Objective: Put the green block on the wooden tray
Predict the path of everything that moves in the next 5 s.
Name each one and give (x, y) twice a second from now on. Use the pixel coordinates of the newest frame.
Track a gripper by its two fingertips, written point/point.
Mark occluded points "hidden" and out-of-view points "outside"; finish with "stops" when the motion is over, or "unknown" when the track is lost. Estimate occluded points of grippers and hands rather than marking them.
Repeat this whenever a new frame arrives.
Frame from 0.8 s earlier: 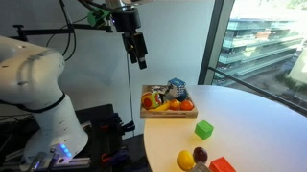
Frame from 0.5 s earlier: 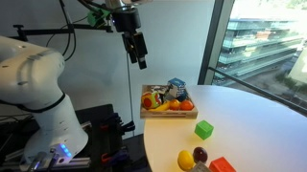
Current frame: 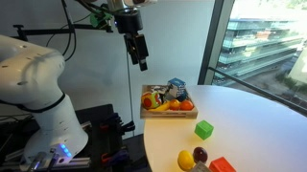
gripper: (143, 71)/(136, 65) (149, 77)/(142, 69) (159, 84)/(152, 74) (172, 93)/(164, 81) (183, 103)/(173, 91) (187, 108)/(176, 96) (187, 110)/(176, 97) (191, 114)/(181, 101) (200, 122)/(189, 108) (205, 128)/(193, 114) (208, 132)/(196, 119)

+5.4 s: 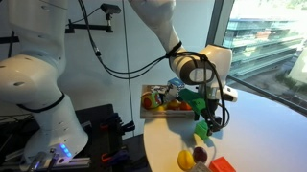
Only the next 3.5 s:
green block: (204, 130) (206, 133) (209, 133) (210, 126) (208, 115) (200, 106) (187, 100) (175, 95)
gripper: (208, 135)/(197, 121) (204, 136)/(197, 128) (203, 129)/(203, 128) (203, 125)/(202, 124) (203, 114)/(202, 114) (193, 101)/(192, 101) (180, 94)/(179, 94) (170, 92)/(169, 92)

